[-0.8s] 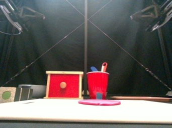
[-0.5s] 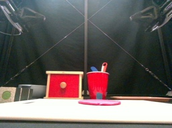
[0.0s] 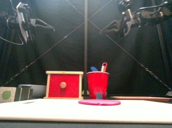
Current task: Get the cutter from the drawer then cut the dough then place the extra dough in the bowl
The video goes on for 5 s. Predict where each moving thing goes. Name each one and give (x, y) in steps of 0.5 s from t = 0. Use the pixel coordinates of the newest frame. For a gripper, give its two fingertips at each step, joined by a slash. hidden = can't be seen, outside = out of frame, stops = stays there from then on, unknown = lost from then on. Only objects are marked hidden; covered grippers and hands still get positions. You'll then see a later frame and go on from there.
robot's left gripper: (49, 26)/(49, 26) (50, 44)/(50, 44) (51, 50)/(51, 50) (50, 56)/(50, 56) (47, 67)/(55, 54) (50, 80)/(60, 68) (54, 83)/(64, 73) (55, 86)/(64, 77) (56, 85)/(64, 77) (55, 85)/(63, 76) (52, 85)/(61, 76)
robot's right gripper: (103, 30)/(103, 30) (72, 51)/(72, 51) (67, 69)/(67, 69) (68, 72)/(69, 72) stops

